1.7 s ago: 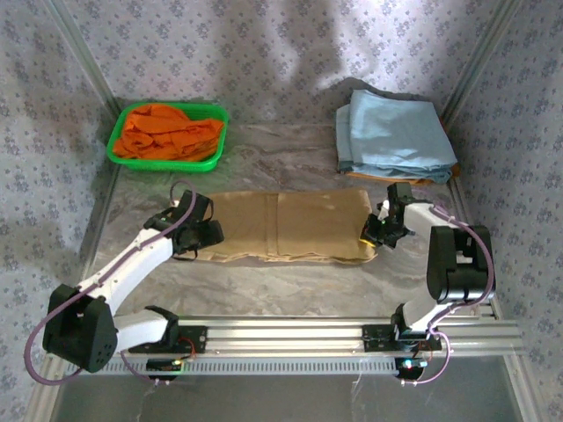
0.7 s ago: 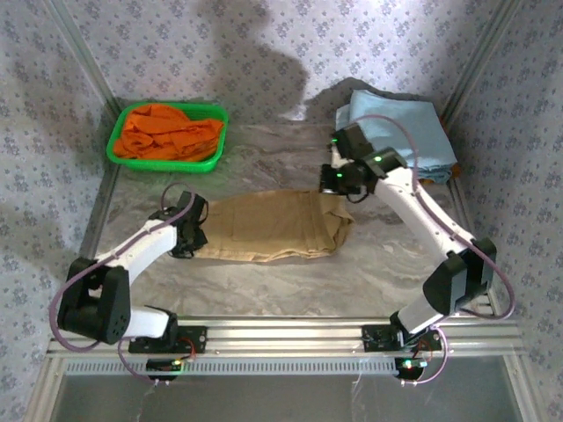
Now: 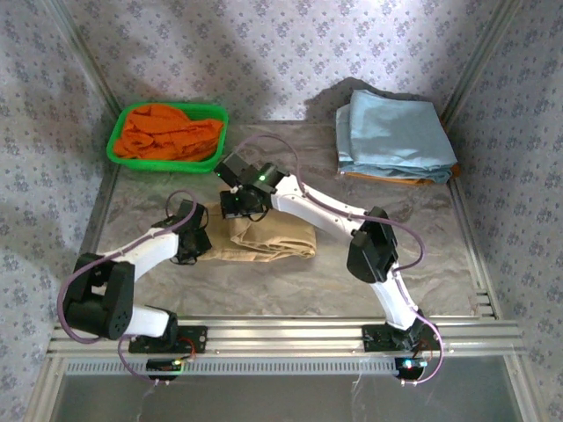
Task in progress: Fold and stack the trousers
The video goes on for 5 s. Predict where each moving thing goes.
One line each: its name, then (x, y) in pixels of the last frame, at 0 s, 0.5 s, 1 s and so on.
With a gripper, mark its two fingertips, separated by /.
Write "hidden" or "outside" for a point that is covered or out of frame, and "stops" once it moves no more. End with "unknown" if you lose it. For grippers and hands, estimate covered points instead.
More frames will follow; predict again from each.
tan trousers: (259, 226) (254, 225) (252, 225) (252, 225) (252, 224) (253, 223) (252, 225) (253, 227) (255, 229) (265, 225) (274, 221)
robot's left gripper: (199, 250)/(199, 250) (201, 251)/(201, 251) (184, 269)/(194, 260) (178, 247)/(188, 239) (190, 262)/(207, 250) (201, 244)/(202, 244) (202, 251)/(203, 251) (193, 290)/(208, 280) (213, 244)/(214, 244) (226, 267)/(226, 266) (236, 253)/(236, 253)
robot's right gripper: (231, 211)/(232, 211) (213, 212)/(214, 212) (202, 219)/(212, 220) (223, 214)/(234, 214) (276, 243)/(296, 241) (303, 246)/(304, 246) (307, 241)/(308, 241) (307, 239)/(314, 240) (292, 215)/(293, 215) (294, 243)/(294, 243) (315, 243)/(316, 243)

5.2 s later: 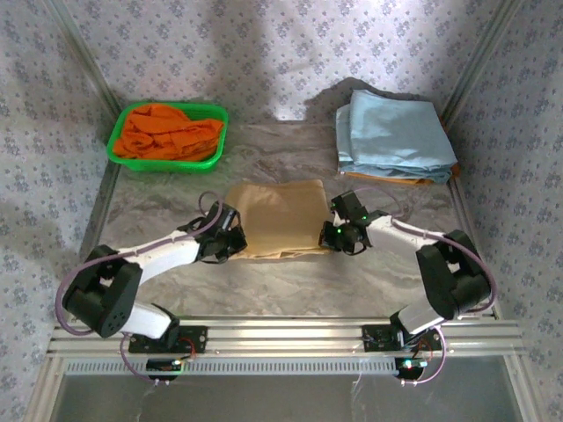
tan trousers: (278, 219) (277, 220) (276, 222) (276, 222) (275, 222) (275, 222) (275, 222) (272, 224) (268, 227) (263, 227) (260, 228)
stack of folded blue and orange trousers: (395, 139) (395, 139) (395, 139) (395, 139) (395, 139) (395, 139) (392, 141) (379, 149) (366, 158) stops
robot's left gripper: (242, 245)/(242, 244) (232, 205)/(232, 205) (235, 208)/(236, 207) (231, 208)/(233, 207) (251, 197)/(258, 196) (229, 210)/(236, 208) (221, 211)/(226, 209) (220, 208)/(224, 207) (218, 221)/(221, 219) (193, 240)/(216, 229) (195, 247)/(218, 233)
robot's right gripper: (322, 244)/(323, 244) (322, 200)/(323, 200) (318, 198)/(318, 198) (325, 191)/(326, 191) (345, 169)/(366, 177) (332, 167)/(356, 173) (342, 173)/(355, 176) (352, 182)/(353, 182) (319, 204)/(320, 204) (303, 208)/(320, 208) (305, 231)/(323, 232)

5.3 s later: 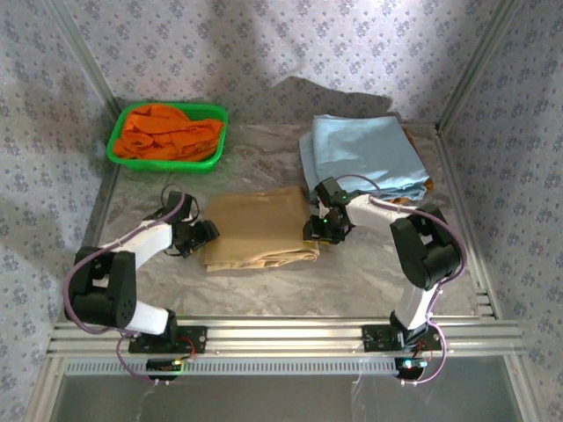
tan trousers: (259, 229) (259, 229) (259, 229) (262, 230) (261, 235) (261, 237) (265, 237) (265, 233) (263, 217) (291, 175) (344, 151)
robot's left gripper: (199, 248)/(216, 237) (203, 247)/(220, 236) (210, 247)/(219, 241) (220, 245)/(221, 244) (215, 248)/(216, 247) (206, 263)/(222, 253) (227, 256)/(231, 254) (220, 247)/(223, 246) (215, 230)/(218, 229) (239, 179)/(242, 178) (298, 151)/(302, 151)
robot's right gripper: (306, 240)/(319, 241) (303, 239)/(313, 241) (305, 237)/(314, 240) (310, 234)/(311, 235) (311, 233)/(311, 233) (311, 240)/(312, 240) (313, 242)/(313, 243) (315, 237)/(315, 237) (314, 223)/(315, 223) (342, 169)/(343, 170) (405, 147)/(406, 148)

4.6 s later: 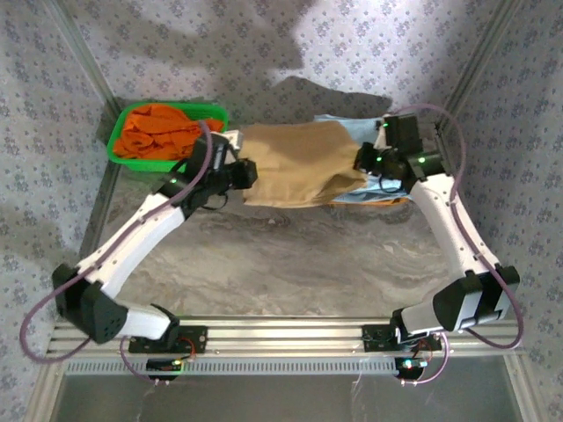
tan trousers: (300, 164) (355, 148) (362, 142) (357, 146) (357, 148) (356, 149) (356, 148) (356, 148) (378, 134) (387, 126) (386, 125)
stack of folded blue and orange trousers: (363, 160) (363, 160) (363, 160) (363, 160) (363, 160) (363, 160) (363, 160) (363, 160) (384, 148) (391, 141) (391, 141)
robot's left gripper: (250, 170)/(254, 169) (306, 148)/(309, 148) (319, 143)/(323, 143) (297, 163)/(318, 160) (314, 155)/(322, 154) (310, 173)/(311, 173) (227, 188)/(258, 184) (187, 249)/(214, 237) (187, 248)/(214, 235) (193, 241)/(221, 228) (187, 204)/(220, 197)
robot's right gripper: (358, 160)/(359, 160) (410, 144)/(410, 145) (413, 144)/(414, 145) (414, 148)/(426, 159) (393, 151)/(394, 151) (389, 169)/(390, 169) (319, 178)/(335, 181) (308, 198)/(323, 204) (331, 180)/(345, 187) (337, 168)/(351, 175) (337, 173)/(353, 180)

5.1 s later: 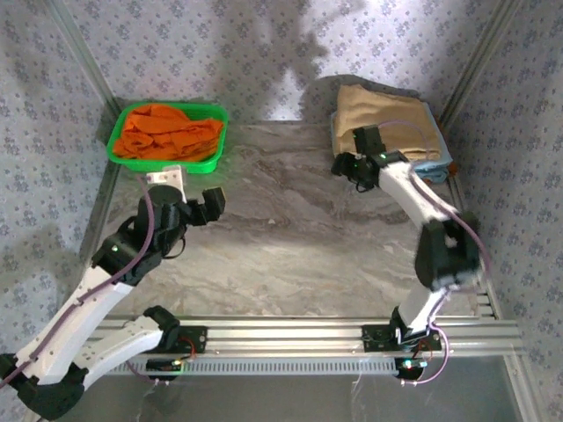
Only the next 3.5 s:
robot's left gripper: (181, 195)/(216, 190) (159, 196)/(198, 192) (156, 217)/(190, 215) (161, 211)/(191, 210) (159, 201)/(189, 198) stops
robot's right gripper: (339, 168)/(358, 177) (341, 176)/(375, 177) (341, 193)/(376, 182) (361, 186)/(396, 182) (375, 196)/(407, 197) (375, 209)/(405, 211) (377, 199)/(406, 201) (377, 199)/(406, 201)

